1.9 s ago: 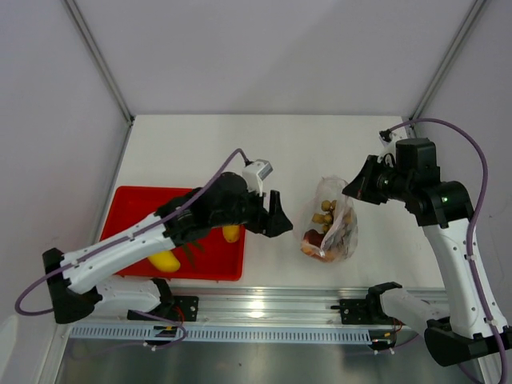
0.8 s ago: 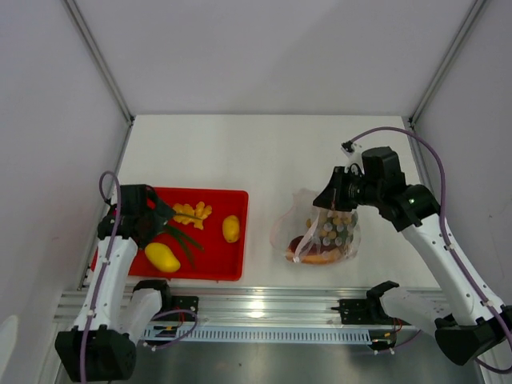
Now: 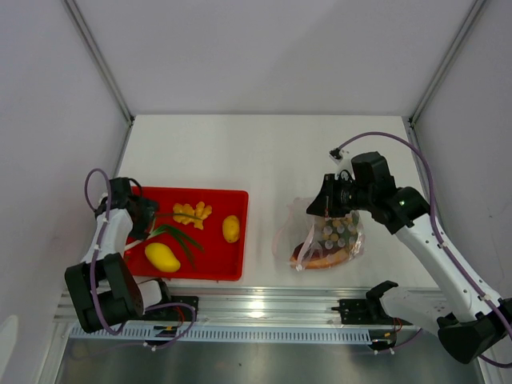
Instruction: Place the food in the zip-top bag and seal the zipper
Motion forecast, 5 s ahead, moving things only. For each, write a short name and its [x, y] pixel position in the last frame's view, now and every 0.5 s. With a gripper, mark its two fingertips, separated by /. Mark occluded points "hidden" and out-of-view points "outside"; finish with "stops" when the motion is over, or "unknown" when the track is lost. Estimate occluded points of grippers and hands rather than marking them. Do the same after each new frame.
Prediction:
clear zip-top bag with food: [320, 234] [322, 234] [322, 234] [323, 233] [324, 232] [325, 231] [327, 226] [330, 224] [332, 222] [335, 222] [338, 222]
green onion: [169, 238] [167, 239] [167, 238] [164, 238] [159, 227] [165, 209] [200, 192] [213, 193] [207, 210] [223, 218] [230, 218]
red chili pepper: hidden hidden hidden hidden hidden [155, 180] [241, 196] [283, 215] stops
large yellow mango: [162, 257] [162, 257] [162, 260] [162, 260] [150, 259] [135, 258] [130, 250] stops
robot's left gripper: [149, 233]/[157, 213] [150, 239]/[157, 219] [150, 247]/[158, 222] [154, 244]/[161, 227] [154, 234]/[154, 234] [157, 200]/[157, 200] [214, 180]/[214, 180] [216, 184]/[216, 184] [211, 190]/[211, 190] [198, 211]/[224, 202] [224, 204]/[242, 201]
robot's right gripper: [308, 210]/[308, 210] [309, 209]/[309, 209] [309, 209]/[309, 209] [310, 209]/[310, 209] [310, 209]/[310, 209] [310, 206]/[310, 206] [314, 197]/[314, 197] [320, 194]/[320, 194] [325, 191]/[325, 191] [330, 193]/[330, 193] [335, 193]/[335, 193]

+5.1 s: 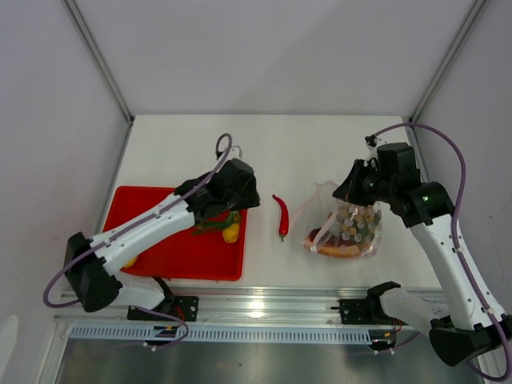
red chili pepper: [282, 216] [283, 217] [283, 217] [282, 213] [263, 176] [202, 221] [193, 238] stops
robot's left gripper: [242, 201]/[258, 198] [271, 217]/[292, 216] [278, 223]/[294, 222] [284, 219]/[286, 219] [262, 178]/[266, 178] [196, 224]/[199, 223] [180, 240]/[199, 224] [183, 212]/[207, 199] [229, 179]/[246, 179] [241, 177]/[256, 179] [243, 185]/[255, 186]
robot's right gripper: [335, 193]/[335, 193] [340, 193]/[340, 193] [341, 195]/[341, 195] [342, 196]/[342, 196] [340, 201]/[340, 201] [331, 201]/[331, 201] stops

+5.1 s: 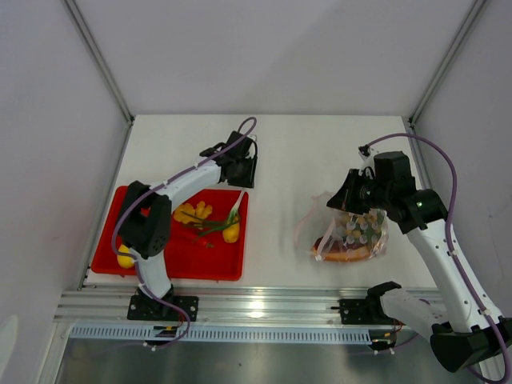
clear zip-top bag with food: [343, 228] [338, 227] [333, 227] [313, 227] [289, 226] [270, 219] [272, 212] [274, 214] [276, 208] [279, 205] [281, 204]
green onion: [230, 218] [230, 210] [230, 202] [237, 195] [247, 183] [257, 171] [263, 166] [273, 173] [278, 176] [277, 186] [277, 197]
robot's left gripper: [245, 186]/[253, 187] [246, 187]/[246, 187] [248, 153]/[248, 153] [254, 178]/[254, 178] [262, 184]/[262, 184] [267, 188]/[267, 188] [269, 199]/[269, 199] [272, 214]/[272, 214] [285, 217]/[285, 217] [295, 219]/[295, 219] [297, 210]/[297, 210]
robot's right gripper: [329, 203]/[329, 203] [329, 203]/[329, 203] [324, 199]/[324, 199] [293, 199]/[293, 199] [280, 196]/[280, 196] [280, 182]/[280, 182] [283, 177]/[283, 177] [284, 177]/[284, 177] [285, 171]/[285, 171] [287, 171]/[287, 171] [288, 177]/[288, 177]

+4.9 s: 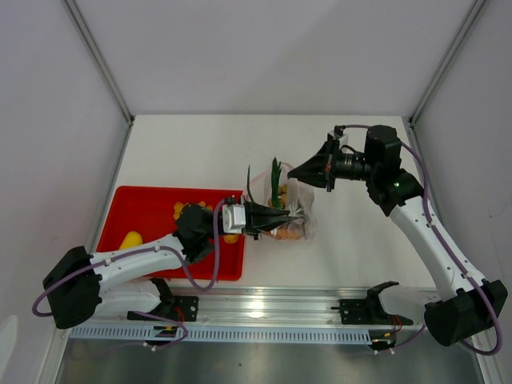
clear zip-top bag with food: [282, 203] [278, 206] [276, 213] [275, 216] [275, 219] [276, 221] [281, 224] [277, 237] [276, 236] [277, 237] [283, 242]
green onion: [277, 194] [277, 207] [276, 219] [275, 222] [275, 226] [275, 229] [275, 233] [266, 242] [266, 243] [266, 247] [270, 250]
robot's left gripper: [297, 215]/[297, 215] [293, 192]/[293, 192] [292, 195]/[292, 195] [288, 198]/[288, 198] [300, 210]/[303, 211] [300, 217]/[302, 218] [285, 200]/[307, 215] [294, 198]/[314, 214] [292, 198]/[312, 213] [292, 203]/[309, 220] [294, 203]/[309, 220]
robot's right gripper: [288, 175]/[288, 175] [289, 178]/[289, 178] [295, 182]/[295, 182] [303, 185]/[303, 185] [302, 180]/[302, 180] [311, 177]/[311, 177] [323, 188]/[323, 188] [329, 192]/[329, 192] [320, 205]/[328, 208] [308, 208]/[316, 212] [317, 225]/[318, 225]

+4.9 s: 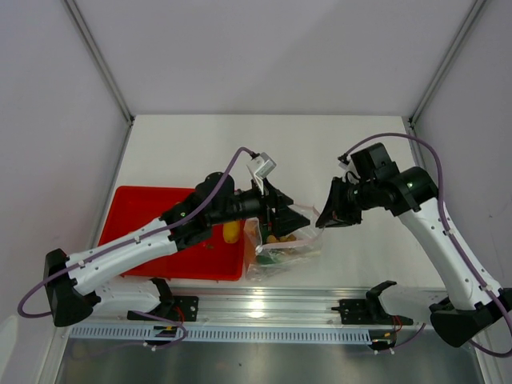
clear zip-top bag with food: [282, 242] [292, 239] [331, 223] [350, 220] [349, 224] [348, 225] [348, 225] [348, 225] [346, 226] [339, 226] [342, 216]
green onion: [270, 250] [278, 249] [321, 229] [342, 223] [342, 226] [341, 226] [341, 226] [342, 226] [340, 226] [337, 225] [336, 219]
robot's left gripper: [294, 203]/[309, 220] [263, 174]/[282, 194] [271, 185]/[291, 202] [278, 200]/[293, 211] [278, 228]/[293, 238] [288, 227]/[304, 235] [293, 225]/[306, 229] [303, 224]/[307, 225] [304, 227]/[304, 227] [327, 227]/[327, 227] [331, 225]/[331, 225]
robot's right gripper: [317, 225]/[318, 225] [325, 223]/[325, 223] [356, 190]/[356, 190] [348, 198]/[348, 198] [346, 200]/[346, 200] [345, 201]/[345, 201] [345, 201]/[345, 201] [345, 202]/[345, 202] [341, 201]/[341, 201] [332, 197]/[332, 197] [327, 198]/[327, 198]

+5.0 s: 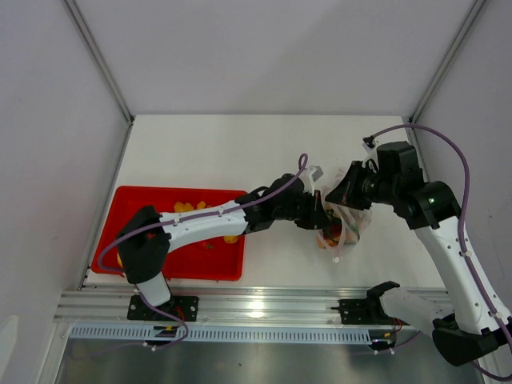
robot's left gripper: [331, 225]/[331, 225] [300, 228]/[321, 238] [277, 215]/[299, 229] [293, 224]/[305, 235] [311, 233]/[314, 235] [318, 235]/[318, 235] [323, 230]/[323, 230] [323, 221]/[323, 221] [321, 216]/[321, 216] [321, 216]/[321, 216] [314, 213]/[314, 213]
robot's right gripper: [327, 198]/[327, 198] [324, 200]/[324, 200] [326, 205]/[326, 205] [328, 210]/[328, 210] [327, 209]/[327, 209] [331, 204]/[342, 207] [348, 213]/[363, 215] [355, 192]/[378, 195] [355, 196]/[378, 198] [363, 199]/[363, 199] [376, 188]/[376, 188]

